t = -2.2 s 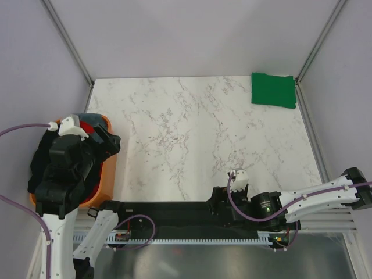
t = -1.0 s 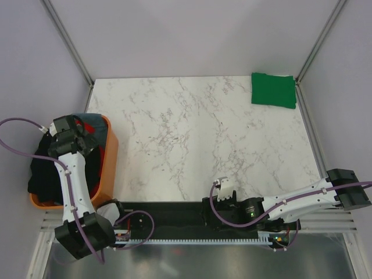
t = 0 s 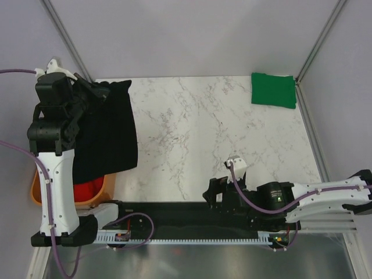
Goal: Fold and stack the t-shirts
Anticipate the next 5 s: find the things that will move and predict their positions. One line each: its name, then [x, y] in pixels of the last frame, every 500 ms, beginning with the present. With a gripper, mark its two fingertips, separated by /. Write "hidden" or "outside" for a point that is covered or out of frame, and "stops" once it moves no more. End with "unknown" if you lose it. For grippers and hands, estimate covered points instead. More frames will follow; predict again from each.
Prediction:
black t-shirt: [101, 135] [122, 129] [175, 139] [191, 149] [195, 155] stops
robot's left gripper: [107, 90]/[107, 90] [155, 69]/[155, 69] [225, 93]/[225, 93] [227, 137]/[245, 137] [175, 139]/[194, 137] [183, 148]/[197, 148] [182, 150]/[187, 150] [198, 137]/[213, 141] [240, 141]/[253, 147] [244, 146]/[253, 151] [248, 148]/[248, 148]
robot's right gripper: [204, 194]/[223, 188] [217, 170]/[239, 166] [235, 148]/[257, 147] [227, 168]/[249, 166] [230, 156]/[250, 160] [243, 153]/[259, 161] [238, 144]/[250, 151] [251, 150]/[266, 159] [263, 148]/[278, 161] [261, 150]/[276, 163] [259, 150]/[273, 162]

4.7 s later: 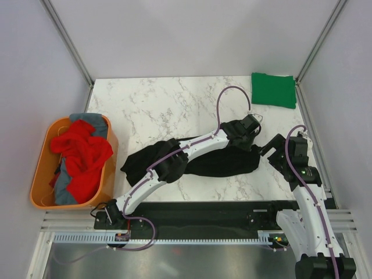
robot's left gripper: [247, 148]/[250, 149] [244, 145]/[246, 146] [241, 144]/[245, 145] [242, 146]/[242, 146] [226, 112]/[226, 112] [199, 131]/[199, 131] [194, 132]/[194, 132] [192, 133]/[192, 133] [192, 132]/[192, 132] [188, 127]/[188, 127] [186, 128]/[186, 128]
robot's right gripper: [260, 150]/[274, 163] [258, 150]/[273, 162] [256, 151]/[270, 164] [256, 153]/[270, 165] [251, 149]/[264, 160] [244, 142]/[254, 146] [240, 144]/[248, 146] [246, 144]/[248, 144] [249, 140]/[249, 140] [253, 135]/[253, 136] [251, 150]/[251, 150]

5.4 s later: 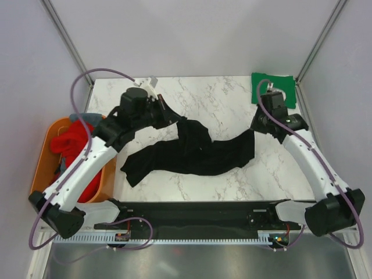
black t-shirt: [188, 153] [199, 138] [192, 174] [208, 189] [213, 178] [202, 174] [200, 173] [201, 159] [202, 149] [203, 141] [203, 139]
robot's left gripper: [180, 117]/[180, 117] [122, 91]/[122, 91] [75, 110]/[75, 110] [7, 129]/[7, 129] [176, 44]/[176, 44] [157, 102]/[173, 97] [151, 137]/[167, 131] [156, 137]/[171, 130] [164, 108]/[177, 101] [147, 116]/[165, 108] [149, 170]/[166, 163]
robot's right gripper: [253, 126]/[253, 126] [308, 96]/[308, 96] outside outside [291, 91]/[291, 91] [273, 102]/[293, 110] [247, 134]/[264, 142] [244, 128]/[260, 135] [243, 105]/[258, 111] [254, 116]/[272, 124] [263, 159]/[274, 169]

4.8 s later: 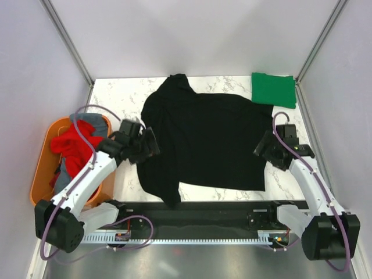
robot's left gripper: [145, 159]/[162, 151] [153, 172]/[170, 165] [156, 169]/[172, 162] [157, 169]/[173, 163] [157, 169]/[173, 163] [158, 169]/[173, 163] [149, 182]/[165, 174] [141, 168]/[158, 159] [146, 166]/[162, 158] [151, 185]/[166, 176] [162, 179]/[162, 179]
robot's right gripper: [256, 154]/[273, 164] [270, 166]/[271, 167] [264, 162]/[268, 167] [263, 160]/[264, 161] [279, 155]/[279, 155] [273, 156]/[283, 165] [258, 171]/[261, 174] [258, 143]/[268, 151] [270, 150]/[280, 158] [265, 168]/[271, 174] [267, 168]/[267, 168]

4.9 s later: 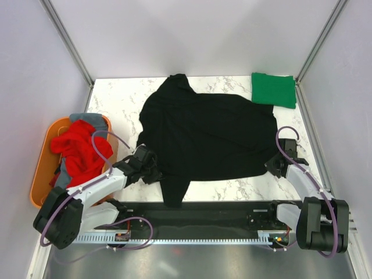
black t-shirt: [205, 138] [204, 136] [204, 137] [204, 130] [203, 127] [203, 127] [203, 127] [203, 127] [203, 127] [204, 130] [207, 140]
orange basket of clothes: [74, 162] [74, 162] [74, 162] [74, 162] [74, 162] [74, 162] [72, 162] [71, 161] [70, 161] [69, 161] [66, 163]
robot's left gripper: [160, 179]/[164, 176] [161, 167]/[161, 167] [154, 169]/[154, 169] [153, 140]/[153, 140] [151, 130]/[165, 123] [140, 156]/[154, 148] [136, 163]/[149, 153] [134, 161]/[146, 151] [135, 156]/[142, 150] [137, 150]/[137, 150] [136, 163]/[136, 163]
robot's right gripper: [268, 169]/[268, 169] [270, 165]/[270, 165] [272, 169]/[272, 169] [269, 152]/[269, 152] [261, 124]/[272, 133] [262, 157]/[272, 166] [265, 152]/[273, 160] [272, 153]/[272, 153] [273, 152]/[273, 152] [283, 140]/[283, 140] [281, 166]/[281, 166]

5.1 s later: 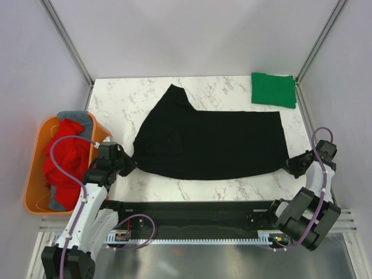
robot's left gripper: [137, 164]/[137, 164] [137, 174]/[148, 164] [140, 165]/[152, 153] [138, 120]/[151, 108] [155, 90]/[167, 82] [168, 95]/[179, 89] [178, 95]/[179, 94] [179, 95]/[179, 95] [179, 95]/[179, 95] [179, 95]/[179, 95] [176, 97]/[176, 97]
robot's right gripper: [282, 166]/[282, 166] [284, 163]/[290, 179] [280, 153]/[288, 171] [272, 137]/[283, 152] [261, 137]/[275, 149] [253, 140]/[268, 150] [257, 128]/[273, 139] [273, 110]/[287, 120] [277, 109]/[289, 116] [283, 114]/[283, 114] [285, 112]/[285, 112]

